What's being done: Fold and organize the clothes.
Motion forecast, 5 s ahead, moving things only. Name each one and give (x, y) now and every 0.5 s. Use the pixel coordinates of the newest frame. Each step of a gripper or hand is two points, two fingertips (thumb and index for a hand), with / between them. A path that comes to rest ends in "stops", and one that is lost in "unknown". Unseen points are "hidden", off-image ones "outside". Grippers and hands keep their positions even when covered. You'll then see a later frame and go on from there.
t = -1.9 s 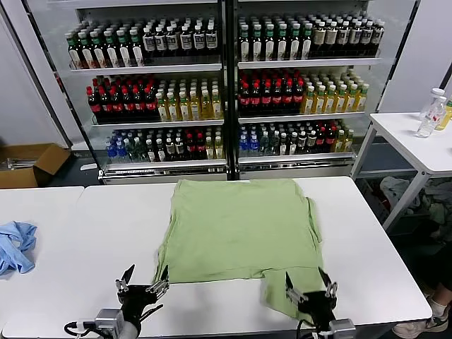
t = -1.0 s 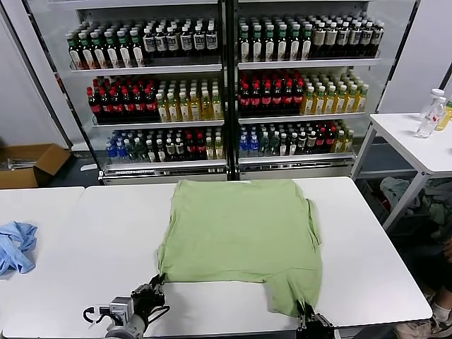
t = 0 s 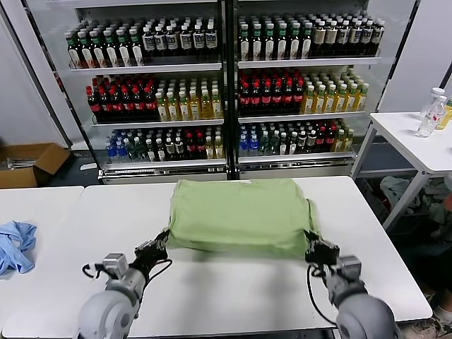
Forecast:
light green polo shirt: (242, 218) (241, 215) (241, 215) (241, 215) (242, 223) (240, 248) (239, 250) stops
grey handheld controller: hidden hidden (446, 202) (448, 203) hidden hidden hidden (435, 180) (438, 185) (442, 178) hidden
human hand: outside outside (451, 215)/(440, 220) outside outside outside outside (446, 189)/(417, 191) (449, 196)/(419, 201) (450, 194)/(430, 194) outside
robot's left gripper: (169, 229)/(170, 229) (165, 225)/(173, 224) (159, 240)/(180, 238) (172, 239)/(179, 238) (174, 247)/(175, 247) (157, 276)/(162, 275) (139, 241)/(161, 239) (151, 216)/(176, 215) (162, 216)/(178, 216) (170, 217)/(172, 217) (165, 212)/(167, 212)
robot's right gripper: (304, 221)/(302, 221) (305, 213)/(292, 216) (324, 233)/(300, 236) (314, 243)/(305, 244) (311, 257)/(308, 258) (325, 264)/(312, 267) (322, 218)/(295, 222) (300, 192)/(277, 195) (285, 195)/(271, 197) (280, 195)/(278, 195) (289, 183)/(288, 183)

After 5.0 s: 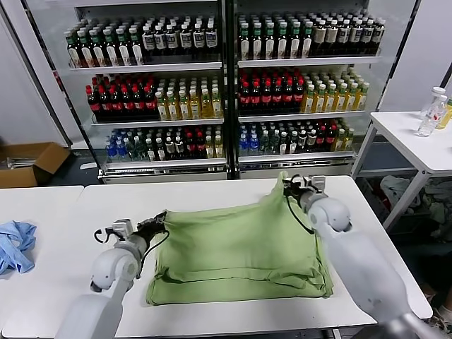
light green polo shirt: (240, 251) (240, 261) (239, 267) (239, 268) (231, 267) (210, 267) (174, 267) (167, 268) (167, 267) (163, 266) (144, 262)
grey handheld controller: hidden hidden hidden hidden hidden (439, 204) (429, 218) (429, 231) (420, 237) (408, 239) (429, 210)
human hand: outside outside outside outside outside (451, 230)/(420, 218) (448, 217)/(399, 217) (448, 223)/(405, 234) (436, 231)/(400, 243) (420, 237)/(388, 247) (448, 218)/(403, 219)
robot's left gripper: (165, 212)/(167, 212) (165, 235)/(166, 235) (159, 248)/(169, 249) (150, 260)/(174, 258) (159, 258)/(166, 257) (132, 251)/(134, 250) (83, 237)/(85, 236) (76, 252)/(95, 249) (89, 262)/(106, 258) (86, 264)/(88, 263) (58, 247)/(60, 247)
robot's right gripper: (289, 183)/(288, 183) (304, 221)/(302, 221) (311, 248)/(299, 249) (321, 260)/(293, 264) (323, 259)/(294, 263) (329, 253)/(300, 257) (328, 252)/(299, 256) (329, 253)/(301, 256) (330, 253)/(301, 256) (331, 249)/(302, 253) (331, 248)/(302, 252)

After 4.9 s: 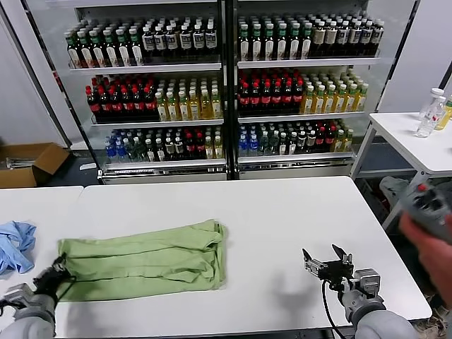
light green polo shirt: (142, 263) (150, 259) (167, 259) (177, 258) (178, 258) (178, 258) (179, 258) (179, 256) (139, 251) (56, 240) (137, 246)
grey handheld controller: (429, 210) hidden hidden hidden (437, 232) (441, 226) (440, 227) (432, 231) (427, 229) hidden hidden
human hand: (448, 218)/(403, 219) outside outside outside (450, 234)/(422, 239) (451, 239)/(433, 239) (451, 250)/(433, 244) (451, 260)/(421, 248) (451, 265)/(413, 249) outside outside
robot's left gripper: (62, 254)/(64, 253) (89, 225)/(91, 224) (174, 223)/(175, 222) (211, 229)/(220, 227) (156, 234)/(180, 228) (131, 257)/(156, 249) (146, 253)/(158, 246) (152, 244)/(153, 243) (122, 234)/(122, 233) (48, 203)/(49, 202) (155, 216)/(157, 216)
robot's right gripper: (331, 248)/(303, 252) (330, 250)/(301, 253) (331, 249)/(303, 252) (331, 248)/(303, 252) (328, 250)/(300, 253) (329, 250)/(301, 253) (328, 251)/(300, 254) (329, 251)/(301, 254) (327, 250)/(298, 252) (322, 245)/(293, 248) (328, 244)/(299, 247)

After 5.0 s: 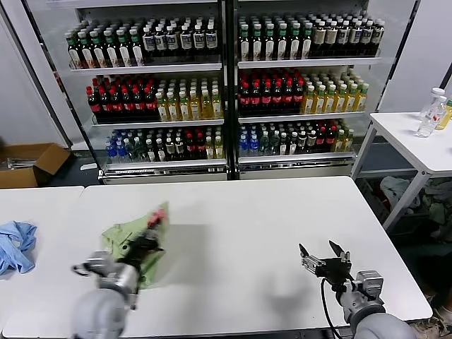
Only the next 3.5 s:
light green polo shirt: (137, 246) (189, 246) (193, 248) (194, 248) (204, 243) (224, 236) (245, 231) (248, 230)
robot's left gripper: (155, 216)/(157, 216) (228, 226)/(233, 227) (210, 216)/(230, 217) (139, 229)/(168, 225) (124, 235)/(154, 229) (123, 237)/(153, 231) (127, 236)/(158, 232) (135, 238)/(166, 236)
robot's right gripper: (328, 244)/(299, 247) (332, 243)/(303, 245) (301, 238)/(273, 239) (244, 243)/(219, 243) (225, 243)/(213, 244) (254, 226)/(252, 227) (294, 214)/(283, 216) (323, 225)/(294, 230)

